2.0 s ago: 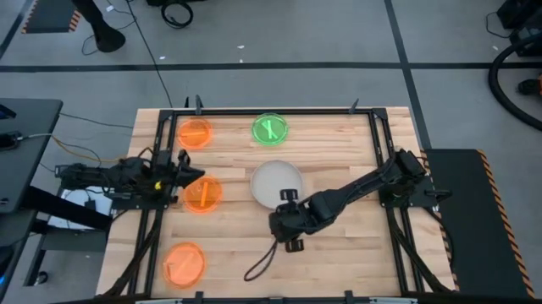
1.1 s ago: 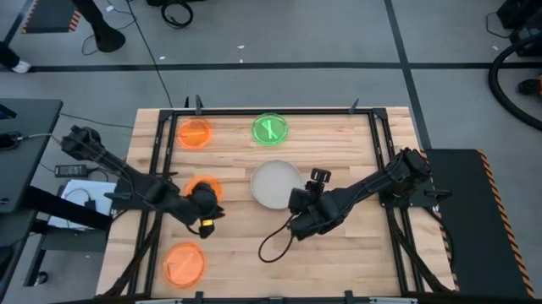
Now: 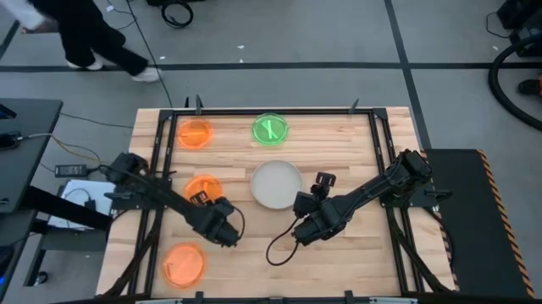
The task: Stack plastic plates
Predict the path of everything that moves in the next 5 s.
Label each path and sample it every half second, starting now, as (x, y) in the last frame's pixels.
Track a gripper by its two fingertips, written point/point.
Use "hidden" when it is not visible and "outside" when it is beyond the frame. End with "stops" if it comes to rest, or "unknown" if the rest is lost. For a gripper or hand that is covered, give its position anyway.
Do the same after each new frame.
translucent orange plastic plate: (202, 194) (202, 194) (202, 193) (202, 187) (199, 166) (200, 136) (199, 126) (196, 129) stops
robot's left gripper: (211, 209)/(216, 218) (214, 205)/(219, 213) (211, 200)/(215, 207) (213, 203)/(213, 203) (210, 183)/(210, 183) (215, 149)/(215, 149) (206, 138)/(206, 138) (202, 140)/(202, 140) (204, 141)/(204, 141) stops
robot's right gripper: (310, 195)/(312, 188) (311, 197)/(313, 191) (311, 197)/(313, 191) (311, 197)/(313, 191) (312, 198)/(314, 192) (314, 207)/(316, 200) (312, 216)/(314, 209) (309, 213)/(311, 206) stops

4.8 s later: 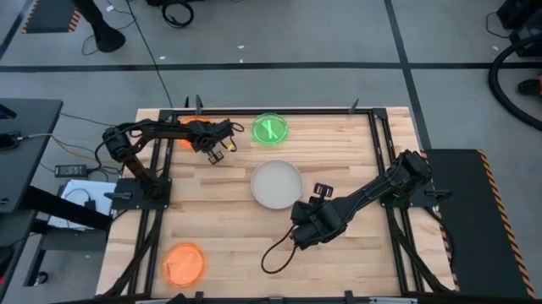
robot's left gripper: (206, 143)/(206, 143) (205, 142)/(207, 145) (199, 143)/(203, 149) (209, 204)/(213, 210) (227, 268)/(230, 275) (218, 290)/(223, 297) (197, 276)/(202, 281) (199, 273)/(204, 278) (200, 272)/(205, 277) (195, 271)/(200, 275) (195, 272)/(200, 276)
robot's right gripper: (308, 212)/(310, 205) (308, 214)/(309, 207) (308, 215)/(310, 208) (302, 215)/(303, 208) (297, 226)/(297, 219) (301, 237)/(300, 229) (300, 236)/(300, 228) (296, 232)/(296, 224) (292, 233)/(291, 226) stops

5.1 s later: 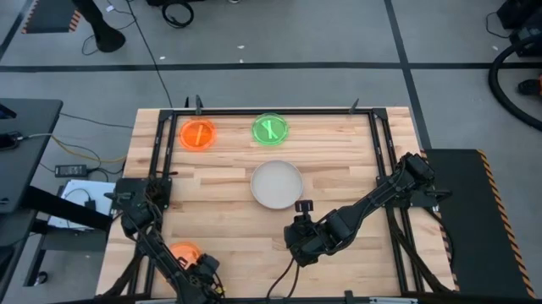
translucent orange plastic plate: (181, 263) (182, 263) (184, 261) (186, 258) (218, 225) (226, 190) (202, 150) (195, 136) stops
robot's left gripper: (194, 272)/(200, 276) (193, 274)/(198, 278) (194, 276)/(196, 277) (199, 271)/(199, 272) (223, 243)/(223, 243) (237, 209)/(237, 209) (209, 165)/(209, 165) (200, 147)/(200, 147) (206, 137)/(206, 137) (207, 141)/(207, 141) (207, 143)/(207, 143)
robot's right gripper: (292, 234)/(291, 226) (292, 234)/(291, 226) (291, 234)/(291, 226) (291, 234)/(290, 226) (298, 238)/(297, 230) (322, 249)/(321, 241) (310, 232)/(309, 225) (294, 206)/(293, 199) (291, 200)/(290, 193) (284, 192)/(283, 185) (283, 189)/(282, 182)

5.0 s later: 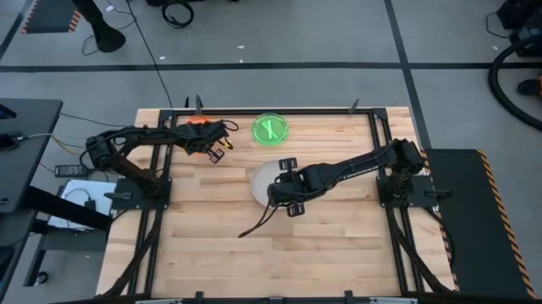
robot's left gripper: (207, 143)/(207, 143) (206, 142)/(207, 142) (202, 140)/(206, 144) (199, 139)/(205, 145) (204, 141)/(211, 147) (232, 160)/(236, 168) (237, 161)/(237, 171) (218, 156)/(218, 166) (202, 156)/(202, 167) (202, 158)/(202, 169) (210, 162)/(210, 172)
robot's right gripper: (283, 189)/(282, 182) (281, 190)/(280, 183) (282, 192)/(280, 185) (281, 192)/(280, 186) (277, 183)/(276, 176) (278, 176)/(278, 169) (288, 153)/(289, 147) (308, 144)/(310, 137) (325, 150)/(327, 143) (341, 152)/(342, 145) (340, 159)/(340, 157)

